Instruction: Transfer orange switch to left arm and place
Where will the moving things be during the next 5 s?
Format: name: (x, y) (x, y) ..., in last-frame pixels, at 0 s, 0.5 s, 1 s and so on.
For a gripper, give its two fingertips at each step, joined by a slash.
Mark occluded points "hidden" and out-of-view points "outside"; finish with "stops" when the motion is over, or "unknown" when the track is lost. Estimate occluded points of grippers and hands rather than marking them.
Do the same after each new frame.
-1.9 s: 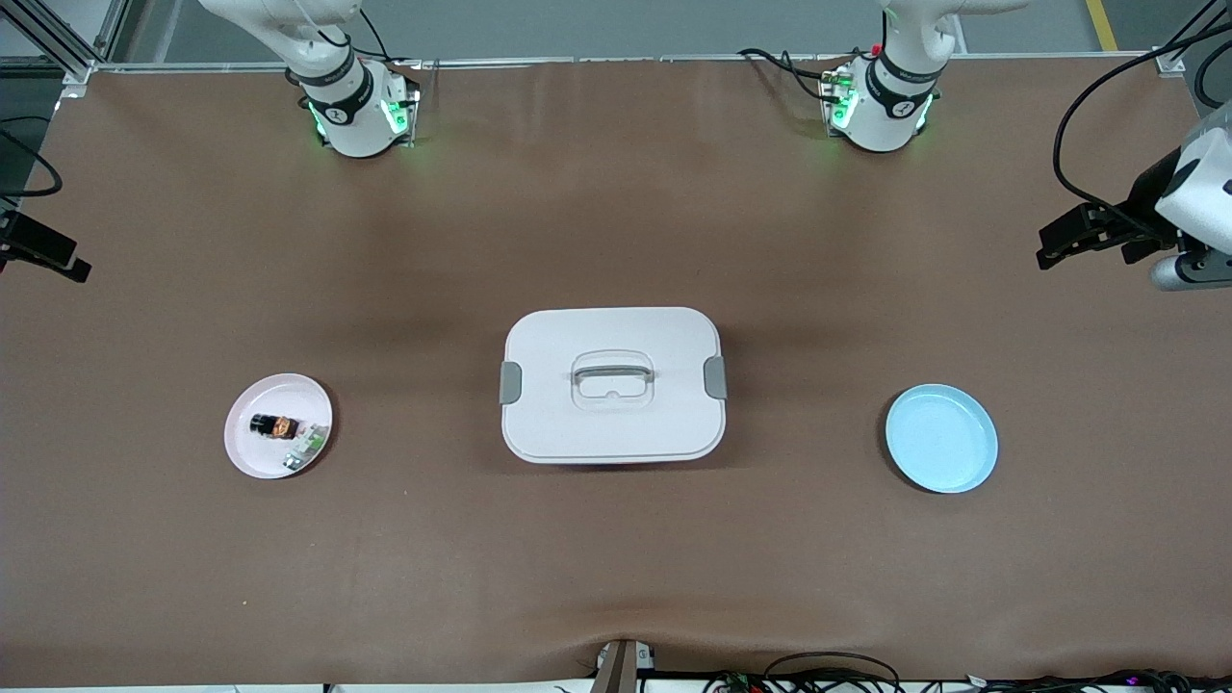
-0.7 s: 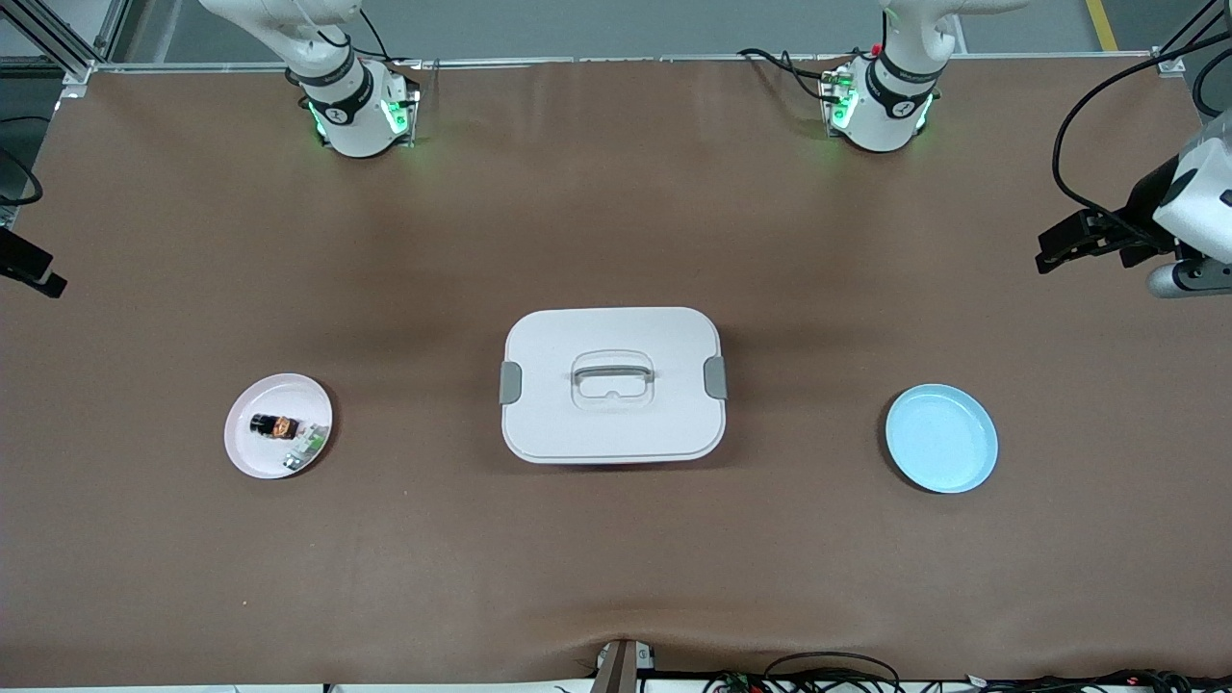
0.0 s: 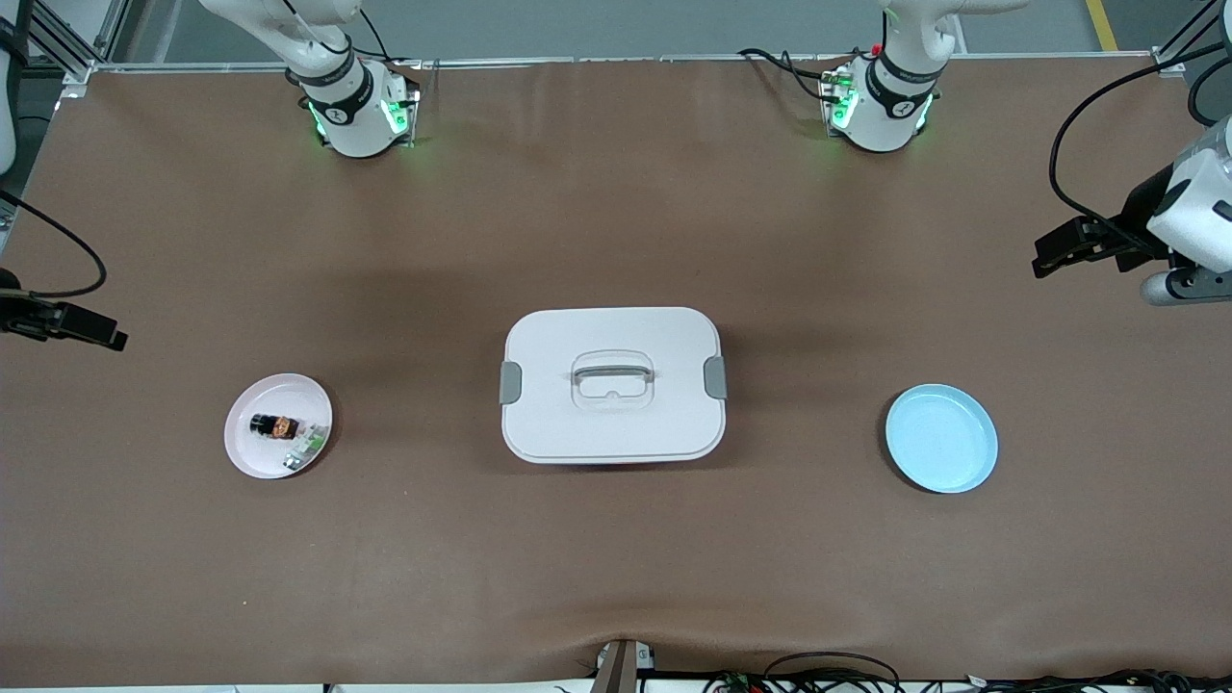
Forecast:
robot's left gripper: (1038, 271)/(1115, 266) (1033, 278)/(1109, 272) (1026, 283)/(1101, 278) stops
robot's right gripper: (51, 333)/(121, 342) (109, 360)/(172, 367) (165, 379)/(222, 386) (197, 398)/(249, 405) (219, 413)/(267, 424) (237, 418)/(284, 427) (247, 421)/(294, 430) (245, 422)/(291, 431) (244, 422)/(290, 432) (247, 423)/(290, 431) (252, 415)/(286, 422)

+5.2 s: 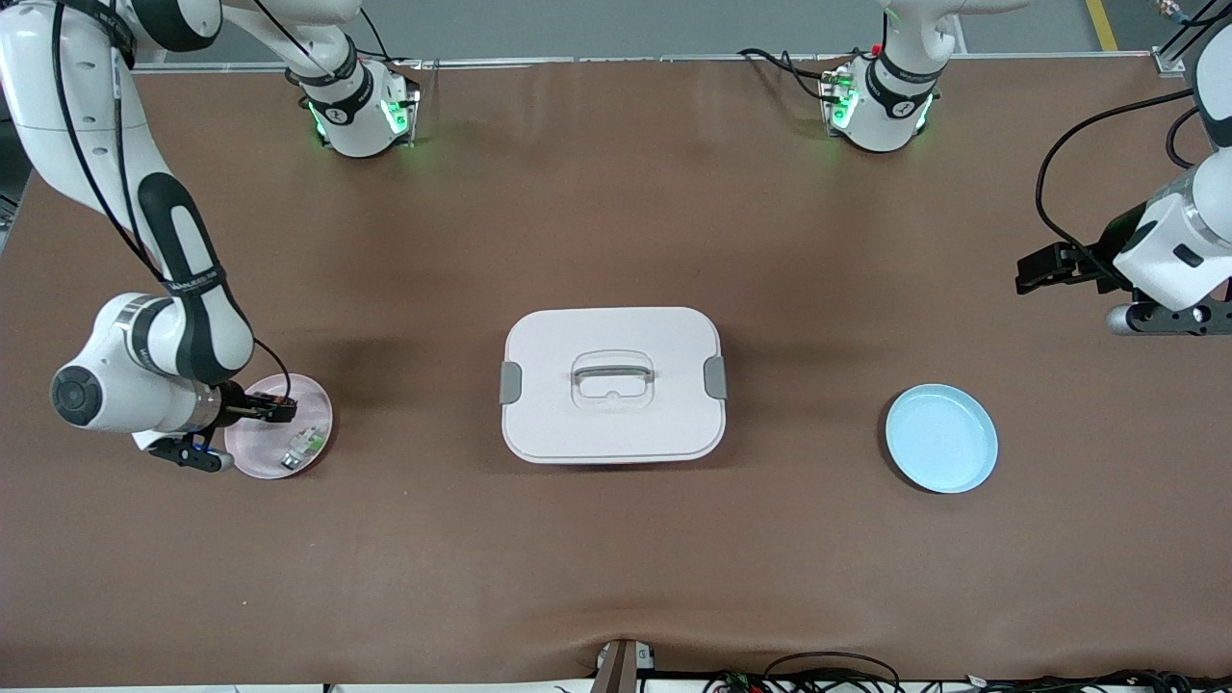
orange and black switch: (275, 408) (262, 379) (284, 357) (323, 345) (377, 335) (424, 334) (470, 333) (505, 333) (536, 333) (563, 329) (589, 312)
robot's left gripper: (1021, 287)/(1095, 287) (1008, 289)/(1079, 290) (991, 297)/(1047, 297) (977, 313)/(1010, 315) (852, 322)/(885, 330) (762, 326)/(801, 333) (684, 319)/(721, 324) (629, 304)/(668, 305) (591, 292)/(630, 290) (585, 298)/(623, 293) (565, 301)/(604, 297)
robot's right gripper: (257, 400)/(290, 410) (247, 363)/(276, 383) (276, 331)/(299, 365) (318, 317)/(337, 357) (373, 302)/(390, 348) (430, 296)/(443, 344) (474, 297)/(485, 346) (501, 299)/(510, 349) (536, 298)/(544, 348) (562, 296)/(570, 346) (589, 275)/(599, 324)

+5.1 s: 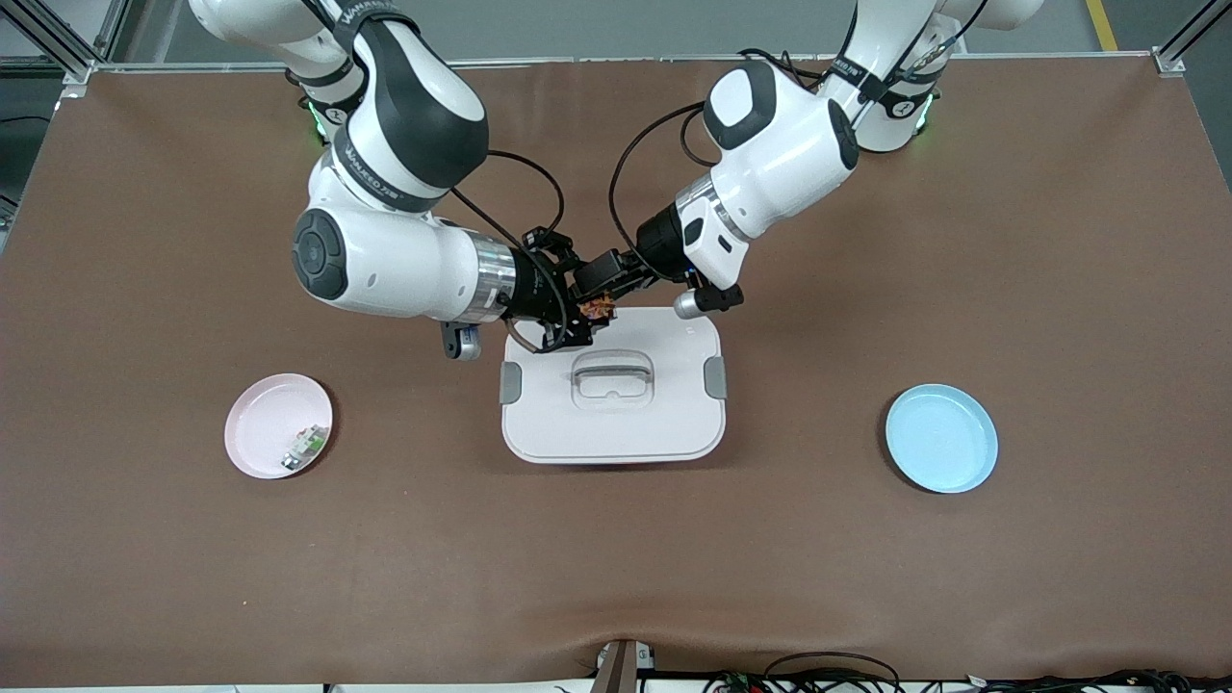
orange and black switch: (595, 308) (599, 306) (601, 304) (602, 304) (603, 304) (606, 304) (611, 304) (657, 303) (769, 298) (888, 306) (1000, 326)
robot's left gripper: (564, 301)/(602, 297) (566, 304)/(604, 299) (571, 308)/(588, 305) (573, 308)/(587, 306) (574, 309)/(588, 307) (577, 310)/(591, 308) (579, 310)/(593, 308) (601, 303)/(614, 301) (720, 290)/(736, 288) (862, 305)/(882, 304) (979, 325)/(1001, 324)
robot's right gripper: (593, 271)/(603, 321) (596, 269)/(607, 318) (597, 269)/(608, 318) (598, 269)/(609, 318) (599, 269)/(610, 318) (601, 258)/(616, 321) (587, 266)/(604, 329) (482, 299)/(513, 354) (349, 322)/(393, 363) (233, 345)/(289, 369) (154, 384)/(218, 392)

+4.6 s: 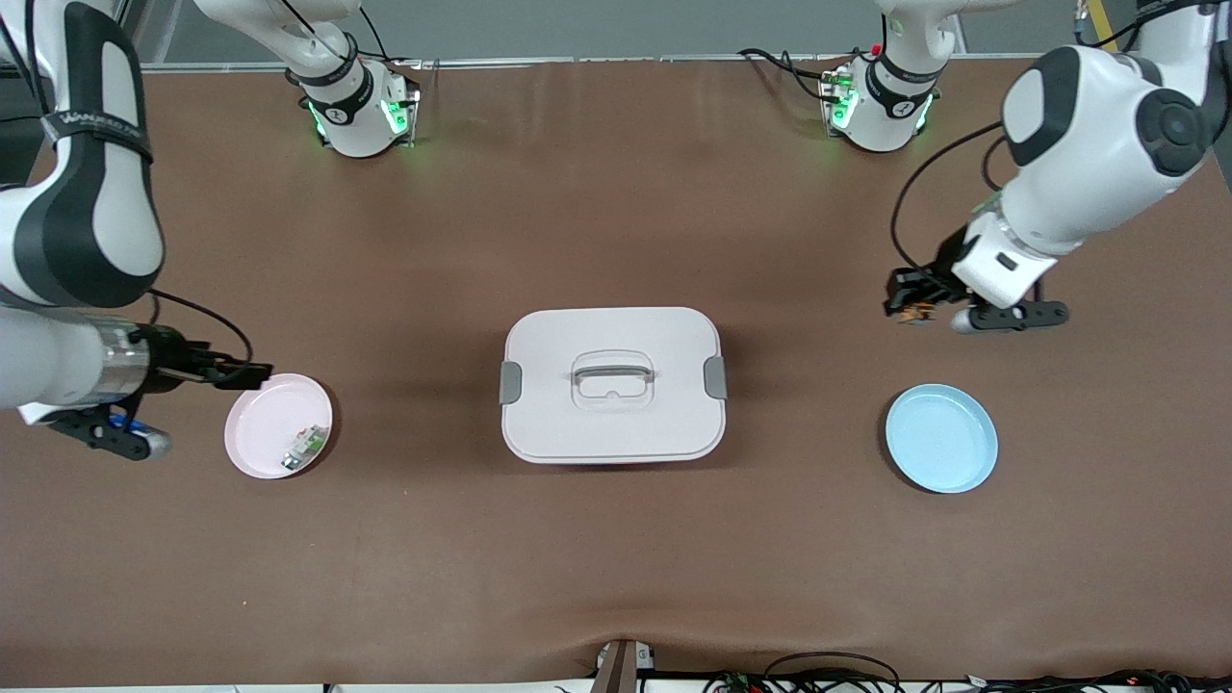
orange and black switch: (912, 310) (1021, 330) (1068, 358) (1036, 370) (985, 386) (961, 407) (955, 423) (951, 430) stops
robot's left gripper: (885, 310)/(906, 309) (998, 329)/(1020, 328) (1038, 360)/(1058, 353) (1042, 385)/(1053, 369) (980, 412)/(986, 393) (953, 427)/(958, 408) (951, 441)/(953, 423) (941, 445)/(942, 427) (944, 449)/(945, 431) (950, 465)/(952, 422) (962, 470)/(977, 421)
robot's right gripper: (210, 349)/(267, 370) (147, 387)/(211, 393) (52, 379)/(125, 376) (13, 365)/(92, 362) outside/(60, 308) outside/(79, 285) (8, 292)/(92, 287) (0, 289)/(84, 288) (14, 275)/(93, 279) (18, 271)/(95, 275) (8, 277)/(88, 279)

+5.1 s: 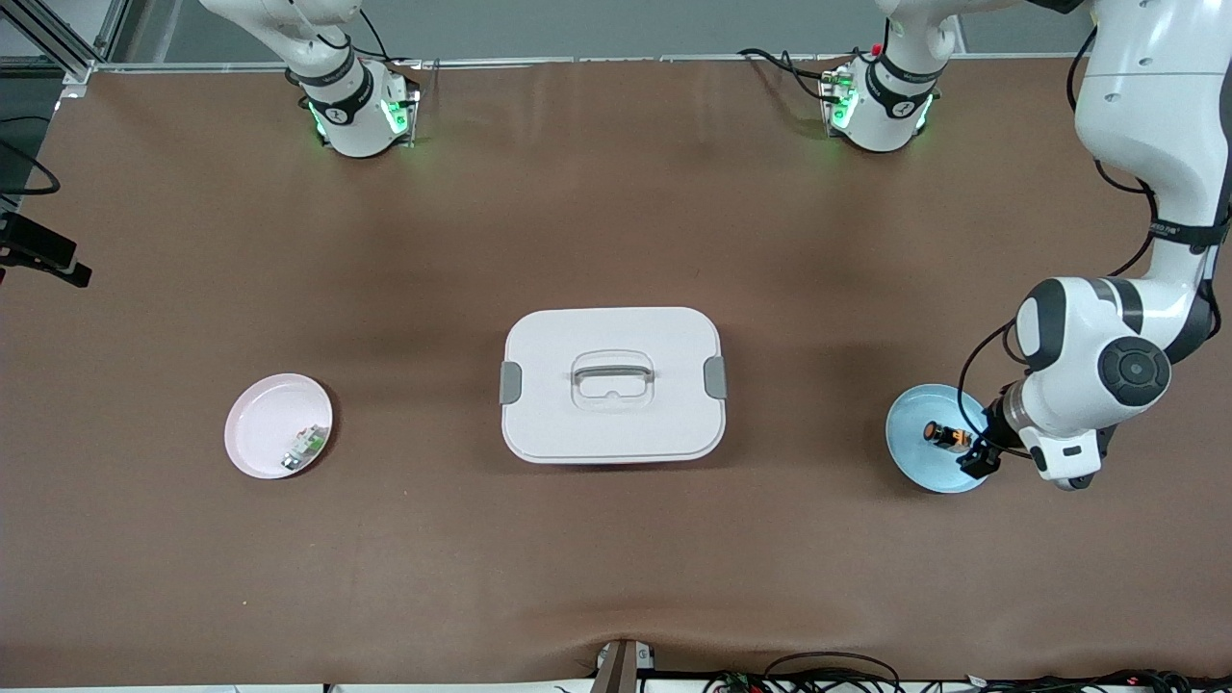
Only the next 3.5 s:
robot's left gripper: (964, 462)/(988, 417) (976, 431)/(1030, 408) (1007, 379)/(1075, 370) (1035, 335)/(1108, 329) (1026, 280)/(1098, 275) (1040, 256)/(1117, 252) (1051, 277)/(1131, 274) (1057, 283)/(1138, 282)

